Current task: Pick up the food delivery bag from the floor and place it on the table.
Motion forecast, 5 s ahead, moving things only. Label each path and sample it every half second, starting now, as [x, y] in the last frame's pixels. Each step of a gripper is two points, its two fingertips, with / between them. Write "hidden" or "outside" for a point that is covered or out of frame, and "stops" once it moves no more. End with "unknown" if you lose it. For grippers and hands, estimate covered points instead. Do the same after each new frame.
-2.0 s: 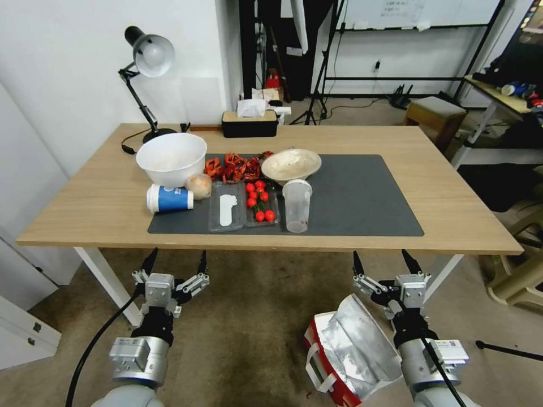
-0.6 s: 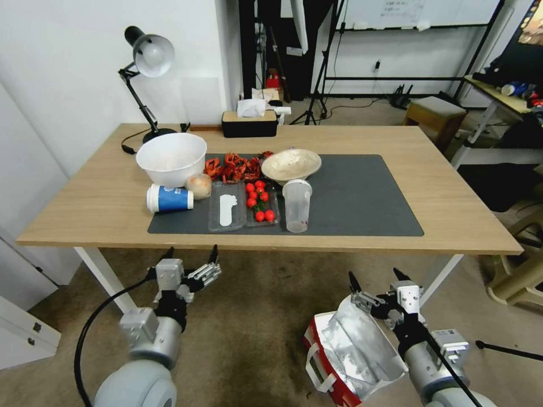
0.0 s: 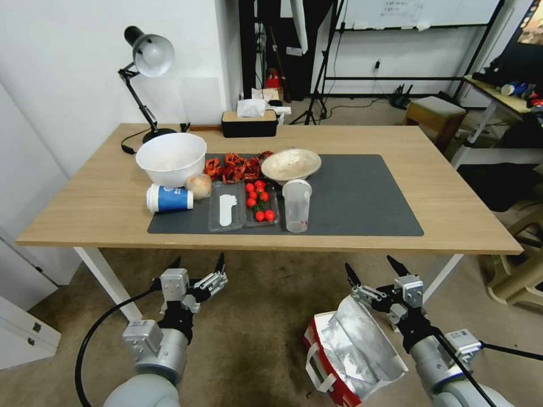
red and white insulated delivery bag: [353, 351] [353, 351] [354, 350] [355, 348] [356, 346] [357, 344] [358, 342] [359, 341] [361, 339] [363, 337] [364, 335]
robot's right gripper: [387, 257]/[347, 265] [389, 261]/[348, 269] [390, 262]/[349, 270] [387, 264]/[348, 272] [384, 265]/[346, 273] [383, 266]/[345, 274] [383, 266]/[345, 274] [381, 268]/[343, 276] stops

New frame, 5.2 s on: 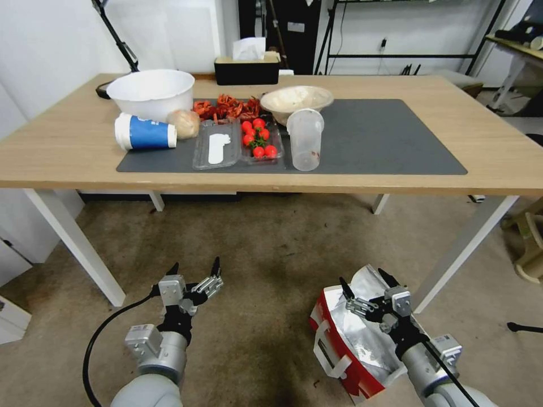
red and white insulated delivery bag: [365, 334] [367, 332] [369, 331] [372, 329] [375, 326] [378, 324] [380, 322] [383, 319] stops

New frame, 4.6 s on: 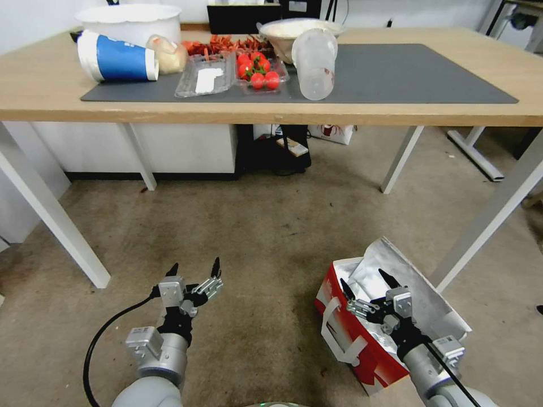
red and white insulated delivery bag: [385, 318] [385, 318] [385, 318] [385, 318] [385, 318] [385, 318] [385, 318] [384, 318] [379, 318] [374, 319] [358, 320]
robot's right gripper: [379, 271]/[342, 280] [379, 271]/[342, 280] [409, 258]/[370, 270] [463, 256]/[424, 272] [455, 278]/[422, 295] [452, 288]/[420, 304] [448, 292]/[418, 307] [439, 296]/[424, 303] [431, 296]/[430, 296] [418, 285]/[417, 285] [393, 259]/[392, 259]

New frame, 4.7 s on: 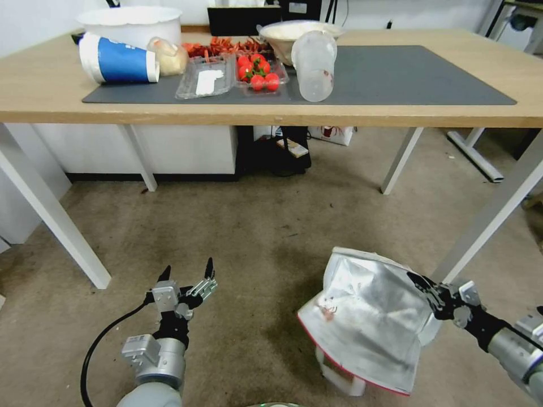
red and white insulated delivery bag: [372, 319] [349, 321] [326, 323] [317, 326] [312, 330] [311, 335] [311, 337] [311, 339] [309, 339] stops
robot's left gripper: [172, 266]/[212, 258] [167, 264]/[207, 255] [164, 262]/[204, 252] stops
robot's right gripper: [409, 273]/[408, 274] [380, 253]/[380, 253] [362, 243]/[362, 243] [352, 244]/[352, 244] [348, 249]/[348, 249] [344, 258]/[344, 258] [341, 261]/[341, 261] [338, 264]/[338, 264] [335, 266]/[335, 267] stops

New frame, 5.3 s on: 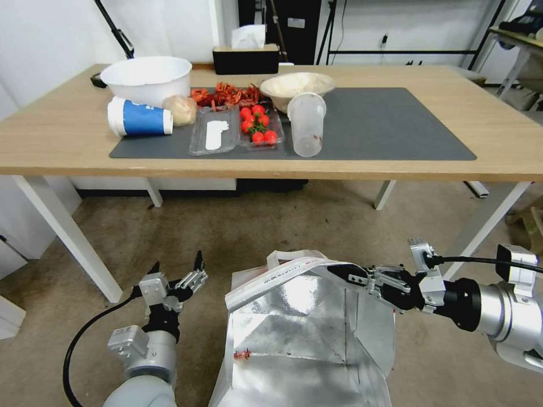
robot's right gripper: [332, 270]/[332, 270] [330, 272]/[330, 272] [330, 274]/[330, 274] [329, 275]/[329, 275] [329, 275]/[329, 275] [325, 280]/[325, 281] stops

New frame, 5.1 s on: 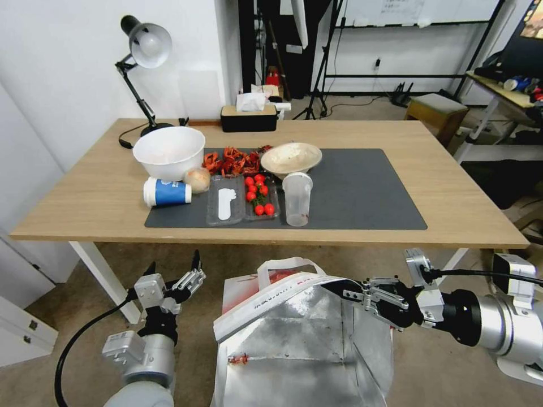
red and white insulated delivery bag: [303, 343] [303, 343] [303, 343] [304, 342] [308, 336] [318, 325] [343, 263] [381, 183] [421, 134] [425, 139] [405, 155]
robot's right gripper: [325, 284]/[325, 285] [325, 285]/[325, 285] [325, 285]/[325, 285] [326, 283]/[326, 283] [332, 271]/[332, 271] [339, 249]/[339, 250] [361, 199]/[361, 199] [446, 80]/[446, 80] [498, 57]/[498, 57] [503, 90]/[503, 90] [470, 112]/[470, 112]

